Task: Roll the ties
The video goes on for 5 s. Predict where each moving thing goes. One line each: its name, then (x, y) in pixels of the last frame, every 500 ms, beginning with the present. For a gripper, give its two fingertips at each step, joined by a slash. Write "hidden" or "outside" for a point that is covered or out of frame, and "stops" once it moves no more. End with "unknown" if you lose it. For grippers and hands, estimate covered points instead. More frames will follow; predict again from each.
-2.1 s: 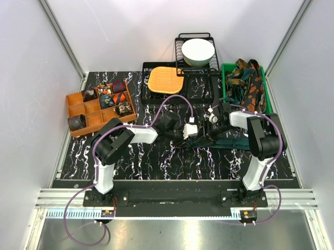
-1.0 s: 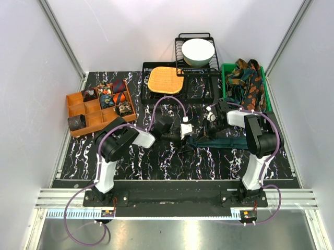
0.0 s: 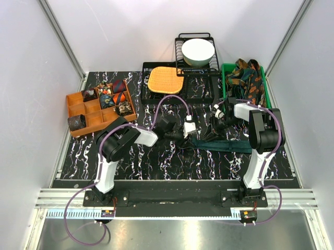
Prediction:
dark teal tie: (226, 146) (225, 140) (224, 140) (224, 140) (223, 139) (222, 139) (222, 139) (223, 139) (223, 140) (223, 142) (223, 143)
right gripper: (204, 141)/(202, 139) (200, 138)/(196, 135) (199, 138)/(195, 135) (198, 139)/(195, 135) (197, 142)/(195, 140) (196, 143)/(195, 141) (197, 143)/(195, 141) (199, 141)/(197, 139) stops

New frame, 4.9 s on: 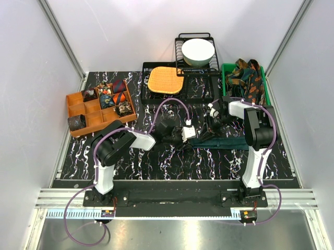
left gripper: (190, 147)/(192, 141) (189, 147)/(192, 142) (189, 147)/(192, 142) (191, 150)/(193, 137) (194, 149)/(196, 136) (195, 146)/(197, 138) (192, 146)/(195, 140) (190, 146)/(194, 140) (189, 148)/(192, 139) (186, 150)/(188, 138) (186, 151)/(186, 137)

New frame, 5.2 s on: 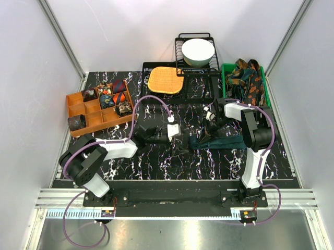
dark teal tie: (221, 142) (221, 142) (221, 143) (220, 144) (220, 144) (220, 144) (219, 143) (219, 144) (218, 144) (218, 144) (216, 146)
left gripper: (188, 152)/(187, 136) (193, 152)/(190, 135) (193, 153)/(191, 136) (193, 154)/(192, 138) (193, 153)/(194, 140) (191, 152)/(193, 142) (190, 152)/(193, 144) (186, 151)/(190, 145) (187, 149)/(190, 145) (188, 151)/(192, 143) (191, 154)/(193, 140)

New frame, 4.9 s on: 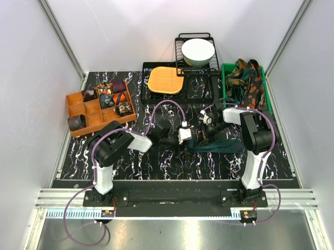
dark teal tie: (216, 146) (216, 146) (214, 145) (212, 143) (211, 144) (210, 145) stops
right gripper: (197, 147)/(195, 145) (197, 147)/(196, 145) (198, 145)/(195, 142) (198, 142)/(195, 139) (198, 144)/(195, 141) (197, 147)/(195, 144) (197, 149)/(195, 147) (197, 149)/(196, 147) (202, 146)/(200, 144) (204, 145)/(202, 142) (203, 143)/(200, 140)

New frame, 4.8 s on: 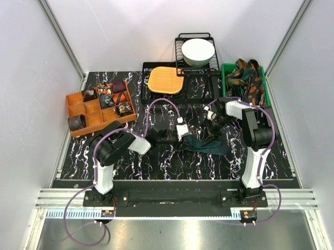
dark teal tie: (207, 146) (207, 146) (206, 145) (206, 144) (206, 144) (205, 144) (203, 143) (201, 141) stops
right gripper: (204, 145)/(201, 143) (203, 140)/(197, 137) (200, 140)/(195, 137) (198, 140)/(195, 137) (197, 140)/(195, 137) (196, 144)/(194, 141) (199, 140)/(196, 137) (201, 136)/(199, 133) (200, 140)/(198, 138) stops

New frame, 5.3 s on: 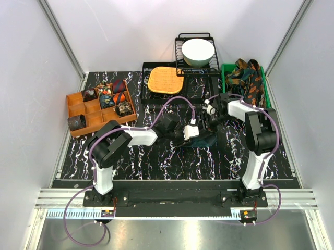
right gripper: (201, 139)/(197, 135) (199, 138)/(195, 135) (197, 139)/(194, 137) (196, 143)/(194, 141) (198, 142)/(196, 140) (200, 141)/(198, 139) (201, 141)/(199, 139) (201, 142)/(199, 140) (202, 140)/(198, 138) (200, 139)/(196, 136) (198, 141)/(196, 138)

